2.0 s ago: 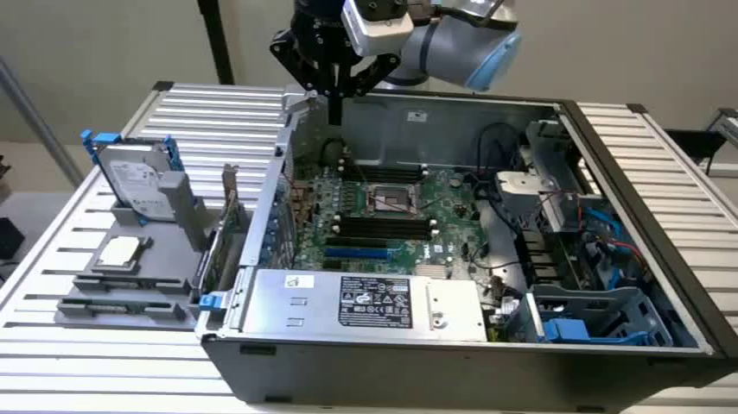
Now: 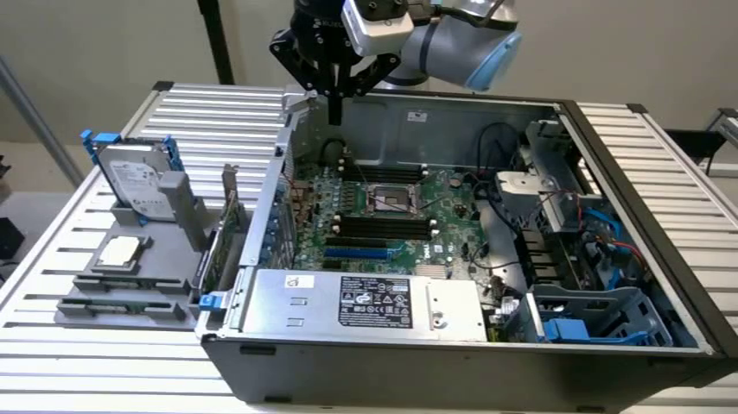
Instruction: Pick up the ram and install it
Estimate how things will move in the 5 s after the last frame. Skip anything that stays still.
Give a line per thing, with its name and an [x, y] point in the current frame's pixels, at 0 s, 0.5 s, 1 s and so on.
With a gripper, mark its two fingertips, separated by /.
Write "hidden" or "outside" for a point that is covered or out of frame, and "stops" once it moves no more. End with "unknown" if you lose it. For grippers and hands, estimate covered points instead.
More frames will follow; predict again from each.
gripper: [335, 119]/[334, 118] [326, 122]/[325, 122] [311, 128]/[311, 128] [295, 133]/[294, 133] [276, 136]/[276, 136] [257, 139]/[256, 139] [238, 142]/[237, 142] [218, 146]/[218, 146] [199, 149]/[198, 149] [179, 152]/[179, 152] [160, 156]/[159, 156]

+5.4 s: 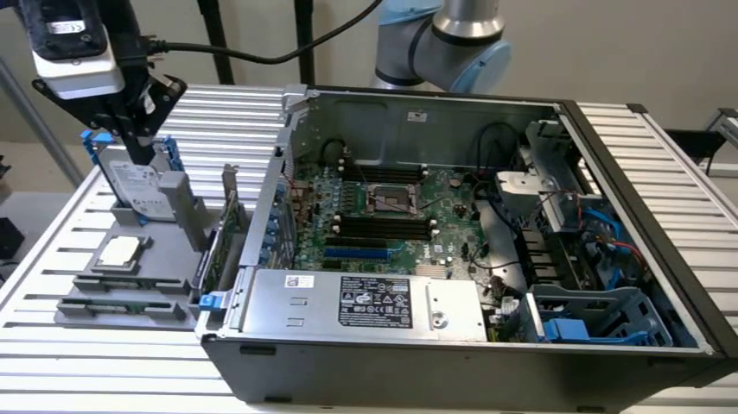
gripper: [144, 159]/[143, 158] [124, 162]/[123, 162] [104, 165]/[103, 165] [85, 169]/[84, 169] [73, 173]/[73, 173] [66, 183]/[65, 183] [61, 191]/[60, 191] stops

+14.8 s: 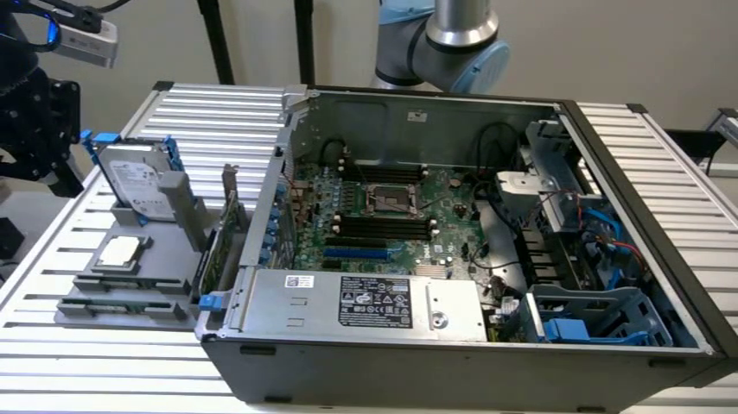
gripper: [71, 191]/[71, 191] [78, 186]/[66, 200] [84, 190]/[68, 208] [88, 196]/[72, 215] [91, 203]/[76, 222] [93, 209]/[78, 228] [93, 215]/[78, 233] [94, 221]/[80, 240] [94, 233]/[80, 252] [96, 243]/[81, 262] [100, 251]/[86, 270]

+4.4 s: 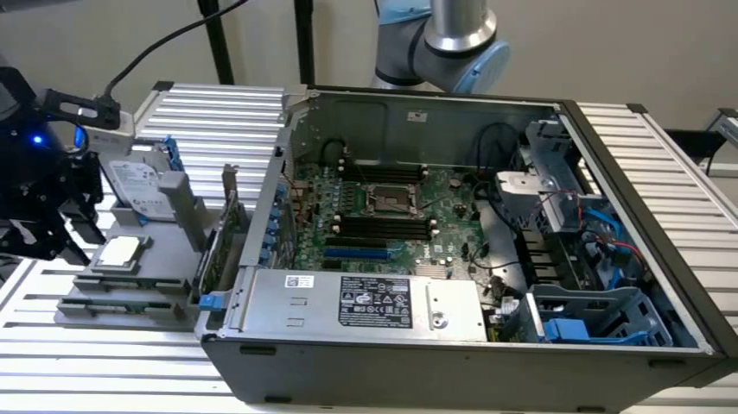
gripper: [95, 241]/[81, 260] [99, 249]/[84, 269] [105, 256]/[91, 276] [109, 264]/[95, 284] [112, 272]/[99, 292] [115, 277]/[103, 297] [119, 281]/[106, 301] [122, 285]/[110, 304] [125, 288]/[114, 307] [129, 290]/[118, 309] [130, 291]/[119, 311]

